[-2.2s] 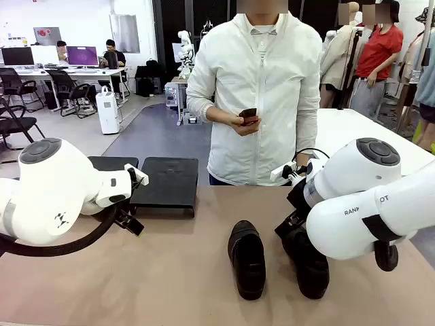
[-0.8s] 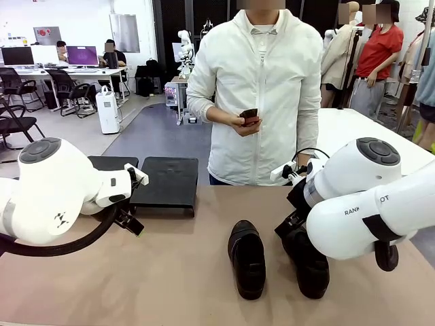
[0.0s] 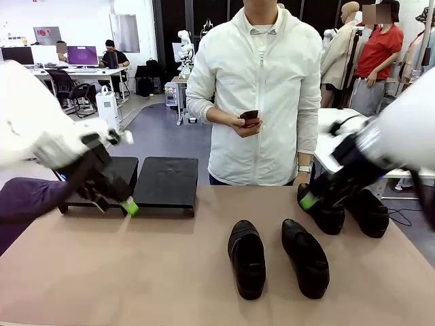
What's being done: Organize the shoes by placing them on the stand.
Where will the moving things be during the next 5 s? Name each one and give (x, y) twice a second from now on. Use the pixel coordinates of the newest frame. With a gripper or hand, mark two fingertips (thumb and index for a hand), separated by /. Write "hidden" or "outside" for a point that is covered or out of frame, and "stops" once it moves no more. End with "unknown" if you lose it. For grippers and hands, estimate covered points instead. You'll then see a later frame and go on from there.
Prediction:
black leather shoe: (322, 209) (322, 209) (322, 209) (321, 208) (307, 191) (274, 156) (254, 150) (255, 150) (258, 148) stops
red-brown shoe brush: (250, 118) (249, 119) (248, 120) (247, 120) (242, 121) (232, 122) (227, 122) (241, 120) (245, 129) (238, 129) (227, 126)
hand on the left: (245, 122)/(262, 122) (244, 123)/(261, 123) (243, 123)/(260, 123) (241, 123)/(259, 123) (236, 124)/(254, 124) (227, 126)/(243, 125) (221, 123)/(236, 125) (239, 112)/(248, 122) (245, 121)/(256, 125) (237, 121)/(244, 130) (225, 119)/(233, 133)
hand on the right: (294, 185)/(297, 192) (283, 181)/(286, 186) (307, 176)/(313, 190) (332, 179)/(342, 197) (315, 181)/(327, 190) (283, 143)/(293, 165) (261, 136)/(270, 159) (263, 135)/(272, 159) (266, 135)/(276, 157) stops
robot's left gripper: (132, 211)/(109, 207) (29, 172)/(14, 187) (13, 173)/outside stops
robot's right gripper: (332, 202)/(306, 204) outside/(430, 148) outside outside (421, 181)/(388, 164) (405, 174)/(374, 159) outside outside (365, 188)/(337, 174) (411, 183)/(382, 165) outside

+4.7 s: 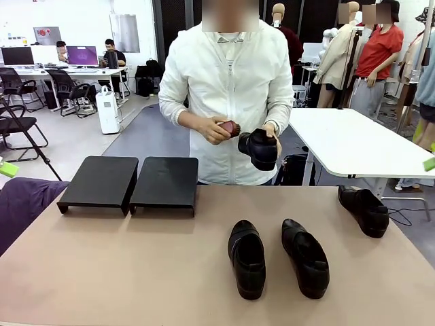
black leather shoe: (260, 149) (260, 150) (298, 168) (322, 202) (325, 213) stops
red-brown shoe brush: (229, 128) (226, 124) (229, 121) (242, 122) (245, 126) (239, 133) (232, 130) (228, 127) (227, 127) (233, 127) (245, 128)
hand on the left: (227, 120)/(230, 135) (224, 118)/(235, 132) (227, 116)/(238, 129) (241, 117)/(251, 131) (244, 120)/(254, 134) (239, 127)/(247, 141) (231, 124)/(241, 138) (227, 122)/(237, 134) (226, 122)/(236, 135) (232, 122)/(242, 136) (244, 122)/(254, 136)
hand on the right: (269, 136)/(278, 157) (268, 137)/(278, 158) (309, 156)/(319, 175) (335, 194)/(344, 211) (337, 200)/(348, 217) (294, 162)/(295, 172) (278, 187)/(283, 193) (268, 186)/(273, 193) outside outside outside
robot's right gripper: outside/(421, 167) outside/(414, 172) (388, 181)/(360, 163) outside outside outside (339, 219)/(301, 208) (305, 233)/(269, 226) (289, 249)/(252, 244) (278, 267)/(243, 263) (272, 268)/(243, 263)

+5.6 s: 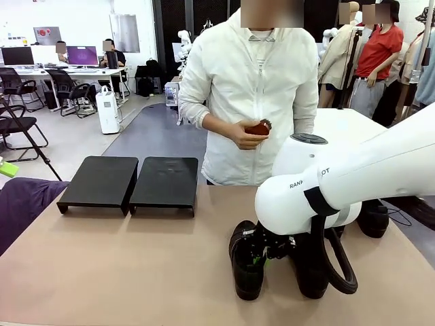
black leather shoe: (247, 260) (240, 256) (219, 249) (175, 237) (161, 270) (162, 272) stops
black leather shoe: (364, 211) (364, 211) (364, 211) (364, 211) (364, 211) (364, 204) (352, 180) (318, 166) hidden hidden (255, 147)
red-brown shoe brush: (258, 128) (260, 128) (262, 128) hidden (256, 128) (255, 128) (252, 128) (245, 125) hidden hidden (224, 120)
hand on the left: (259, 122)/(268, 137) (261, 122)/(271, 137) (261, 122)/(271, 137) (258, 122)/(268, 137) (256, 121)/(264, 137) (256, 122)/(263, 137) (252, 121)/(260, 137) (241, 119)/(250, 134) (228, 118)/(237, 132) (224, 117)/(234, 131) (222, 115)/(232, 128)
hand on the right: outside outside (361, 162)/(372, 170) (387, 202)/(394, 212) (374, 206)/(392, 217) (381, 203)/(395, 214) (379, 179)/(393, 192) outside outside outside (264, 137)/(271, 156)
robot's right gripper: (263, 266)/(256, 264) (259, 267)/(257, 266) (249, 248)/(247, 248) (194, 243)/(193, 243) (174, 270)/(172, 270) (174, 276)/(171, 276) (181, 271)/(160, 266) (205, 257)/(169, 250) (191, 252)/(152, 249) (178, 249)/(138, 250) (328, 244)/(287, 234)

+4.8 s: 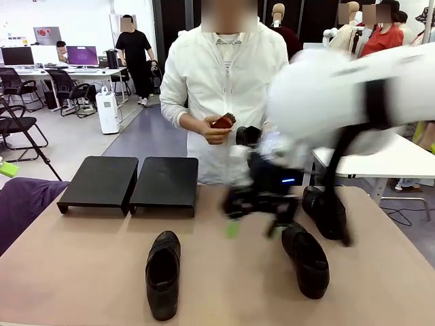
black leather shoe: (255, 147) (257, 147) (265, 146) (273, 146) (280, 145) (286, 144) (284, 143) (282, 142) (283, 141) (286, 140) (287, 139)
red-brown shoe brush: (224, 122) (232, 112) (250, 113) (262, 116) (267, 117) (271, 117) (273, 117) (274, 117) (275, 117) stops
hand on the left: (222, 117)/(232, 130) (230, 107)/(240, 119) (248, 106)/(259, 114) (260, 108)/(270, 114) (264, 108)/(275, 113) (268, 107)/(280, 113) (270, 107)/(281, 113) (271, 107)/(282, 113) stops
hand on the right: (265, 137)/(271, 161) (267, 137)/(273, 156) (276, 137)/(281, 156) (286, 137)/(290, 156) (294, 136)/(298, 156) (300, 135)/(304, 155) (298, 134)/(302, 153) (296, 132)/(300, 151) (298, 131)/(301, 150) (301, 131)/(304, 149) (302, 130)/(305, 148)
robot's left gripper: (14, 173)/outside (14, 173)/outside (14, 173)/outside (14, 173)/outside (14, 173)/outside (129, 219)/(103, 223) (207, 243)/(172, 242) (208, 251)/(172, 248) (193, 280)/(156, 277) (199, 283)/(164, 281) (197, 286)/(165, 283)
robot's right gripper: (248, 241)/(209, 237) outside/(404, 228) outside outside stops

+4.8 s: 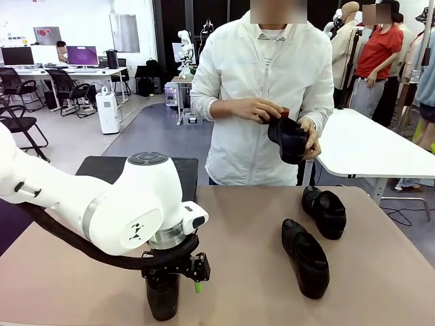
black leather shoe: (163, 275) (164, 267) (164, 258) (165, 250) (154, 220) (139, 201) (91, 190) (71, 188) (76, 186) (76, 176) (75, 166)
hand on the left: (273, 106)/(283, 110) (272, 105)/(283, 109) (272, 104)/(282, 107) (271, 103)/(282, 106) (269, 101)/(280, 104) stops
hand on the right: (302, 130)/(306, 149) (302, 129)/(305, 147) (301, 128)/(304, 146) (300, 126)/(302, 145) (297, 126)/(299, 145) (295, 127)/(296, 145) (294, 128)/(296, 146) (293, 129)/(295, 147) (295, 128)/(297, 147) stops
robot's left gripper: (198, 287)/(163, 284) (193, 285)/(170, 282) (182, 281)/(178, 280) (178, 260)/(177, 260) (155, 216)/(154, 216) (160, 221)/(158, 221) (86, 196)/(84, 195) (70, 197)/(69, 197) (77, 191)/(76, 191) (92, 177)/(91, 177) (81, 173)/(80, 173)

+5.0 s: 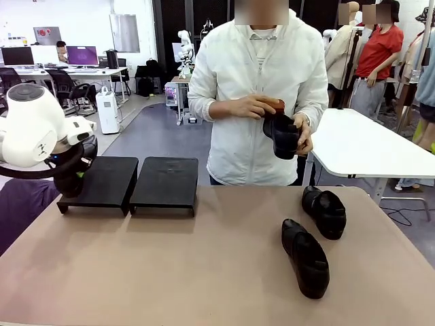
black leather shoe: (75, 166) (84, 168) (86, 174) stops
black leather shoe: (281, 136) (279, 136) (273, 136) (271, 134) (268, 133) (264, 132) (262, 129) (262, 127) (273, 134) (301, 148) (317, 156)
red-brown shoe brush: (273, 107) (271, 108) (266, 108) (263, 108) (258, 109) (253, 108) (244, 105) (233, 103) (230, 106) (234, 108) (237, 110)
hand on the left: (268, 99)/(279, 102) (266, 99)/(276, 101) (260, 100)/(270, 102) (256, 99)/(266, 101) (252, 99)/(263, 102) (247, 100)/(257, 103) (238, 99)/(246, 105) (227, 101)/(236, 109) (223, 107)/(238, 111) (229, 109)/(243, 114) (232, 111)/(247, 115)
hand on the right: (296, 126)/(298, 144) (292, 126)/(294, 144) (287, 126)/(289, 144) (285, 124)/(288, 142) (282, 123)/(285, 140) (278, 121)/(281, 139) (275, 118)/(279, 136) (275, 117)/(279, 134) (286, 124)/(291, 143) (316, 137)/(323, 159) (334, 145)/(343, 169)
robot's left gripper: (81, 173)/(80, 173) (89, 175)/(88, 174) (94, 173)/(83, 170) (91, 170)/(67, 164) (68, 162)/(46, 165) (10, 145)/(3, 176) stops
robot's right gripper: outside outside outside outside outside outside outside outside outside (410, 209)/(372, 190) outside

